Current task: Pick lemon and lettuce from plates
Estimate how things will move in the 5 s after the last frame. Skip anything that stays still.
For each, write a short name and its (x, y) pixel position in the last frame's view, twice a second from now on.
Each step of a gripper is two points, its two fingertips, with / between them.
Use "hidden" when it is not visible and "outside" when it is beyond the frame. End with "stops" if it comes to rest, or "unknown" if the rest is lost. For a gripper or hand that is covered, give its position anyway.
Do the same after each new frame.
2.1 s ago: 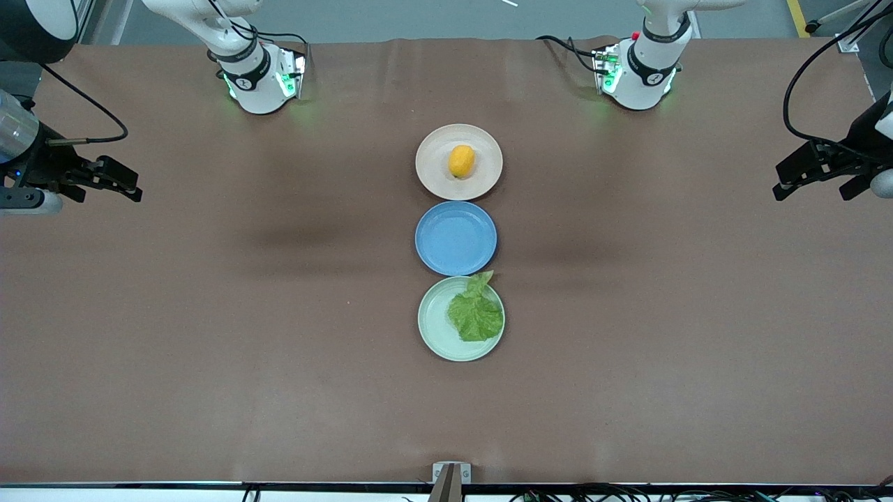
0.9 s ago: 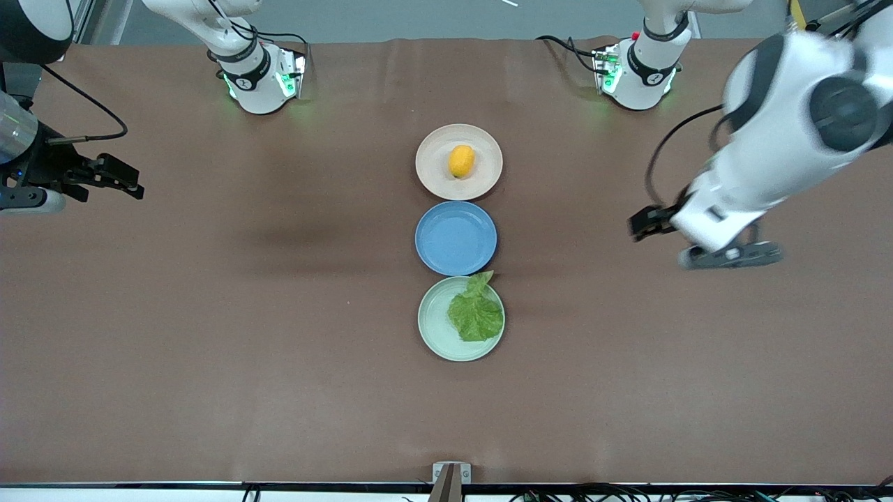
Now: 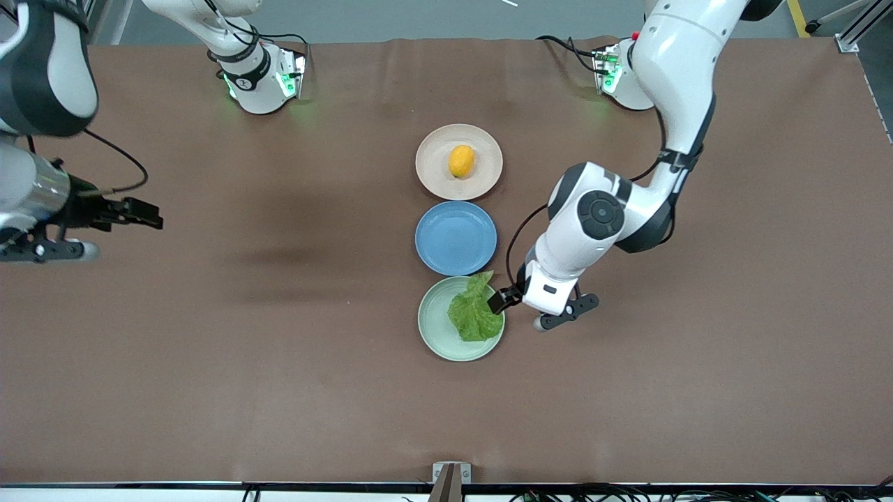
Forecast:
yellow lemon: (462, 160) (462, 160) (462, 160) (462, 160) (462, 160) (462, 160) (462, 160) (462, 161) (460, 165) (431, 184) (352, 214)
green lettuce leaf: (476, 311) (476, 311) (476, 311) (476, 311) (476, 311) (483, 308) (527, 296) (602, 274) (631, 267) stops
robot's left gripper: (495, 312)/(528, 296) (473, 315)/(499, 293) (474, 315)/(494, 297) (476, 314)/(493, 298) (479, 311)/(488, 303) (480, 313)/(480, 312) (532, 298)/(533, 297) (618, 269)/(619, 269) (640, 261)/(641, 261) (641, 267)/(645, 267) (642, 279)/(667, 280)
robot's right gripper: (113, 227)/(161, 224) (203, 212)/(246, 219) (327, 179)/(369, 188) (416, 171)/(452, 179) (433, 169)/(467, 176) (438, 159)/(472, 166) (442, 153)/(475, 160) (446, 155)/(477, 161) (453, 160)/(474, 165) (434, 176)/(457, 182) (341, 210)/(367, 213)

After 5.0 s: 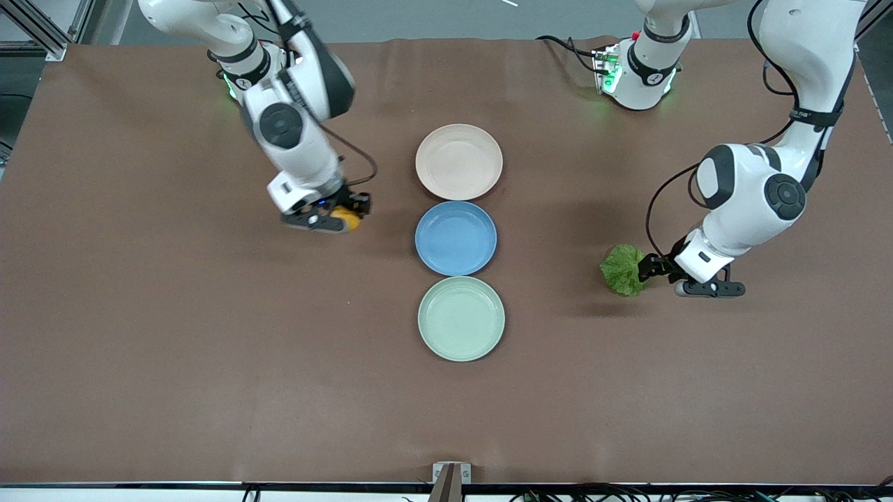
yellow lemon: (346, 216) (263, 243) (257, 248) (254, 252) stops
robot's left gripper: (643, 280)/(670, 281) (678, 275)/(719, 276) (743, 221)/(794, 221) (777, 193)/(835, 194) (779, 195)/(837, 196) (778, 193)/(836, 195) (776, 192)/(834, 194) (778, 192)/(836, 194) stops
robot's right gripper: (334, 212)/(359, 216) (252, 240)/(277, 240) (243, 254)/(266, 252) (242, 256)/(266, 254) (230, 261)/(265, 257) (187, 268)/(228, 262) (140, 262)/(189, 260) (109, 262)/(161, 261) (92, 251)/(142, 252) (95, 250)/(145, 251) (80, 240)/(130, 241)

